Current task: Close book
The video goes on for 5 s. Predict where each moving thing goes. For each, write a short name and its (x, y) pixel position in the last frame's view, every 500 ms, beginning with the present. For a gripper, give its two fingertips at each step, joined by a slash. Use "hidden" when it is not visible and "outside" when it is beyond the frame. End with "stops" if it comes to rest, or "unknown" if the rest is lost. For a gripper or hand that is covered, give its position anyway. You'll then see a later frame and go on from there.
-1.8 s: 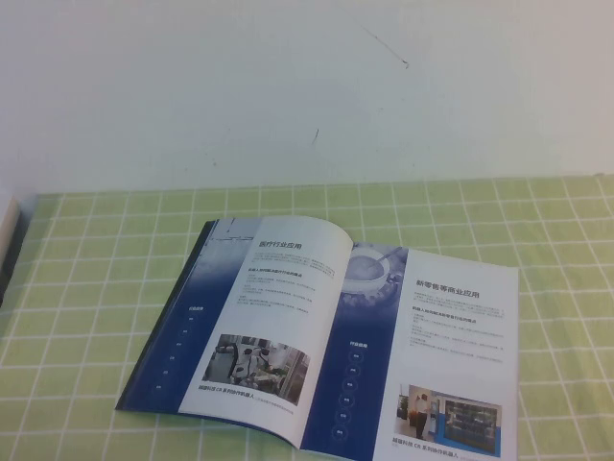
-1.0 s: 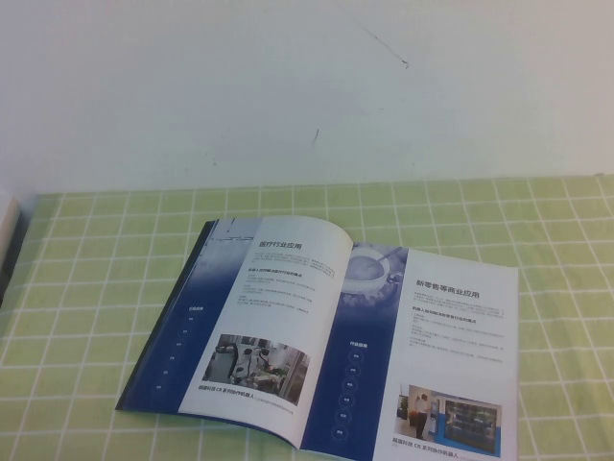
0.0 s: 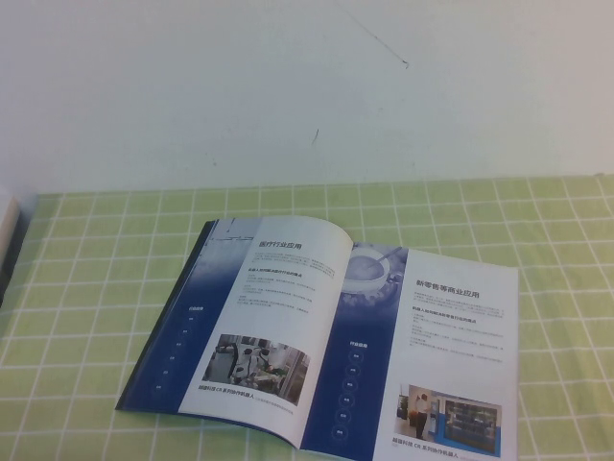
dark blue book: (324, 340) (324, 340) (324, 340) (324, 340) (324, 340) (324, 340) (324, 340) (324, 340) (324, 340) (327, 338) (389, 340)
left gripper: outside outside outside (12, 406)/(24, 423) (79, 371)/(87, 389) (107, 343)/(116, 355) (136, 315)/(144, 322) (145, 299)/(153, 302) (146, 303)/(152, 306) (162, 315)/(169, 317) (306, 313)/(306, 321)
right gripper: outside outside outside outside outside outside outside (484, 386)/(474, 374) (484, 386)/(474, 374) (484, 386)/(474, 374) (502, 380)/(489, 365)

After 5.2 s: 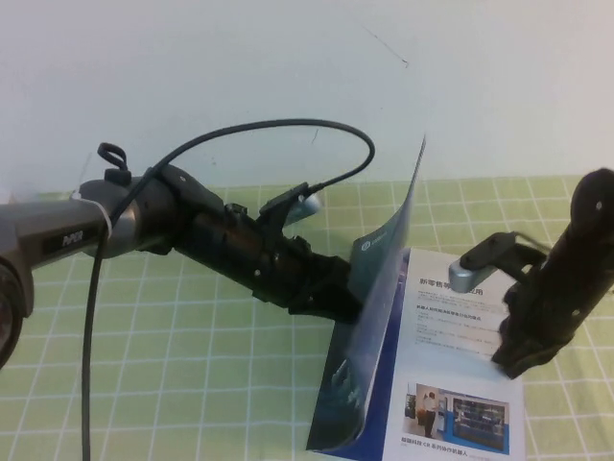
dark blue book: (413, 341) (426, 353) stops
left gripper: (361, 312)/(358, 322) (262, 254)/(257, 262) (83, 200)/(76, 225) (68, 276)/(67, 295) (53, 352)/(58, 364) (38, 428)/(49, 434) outside outside outside outside outside

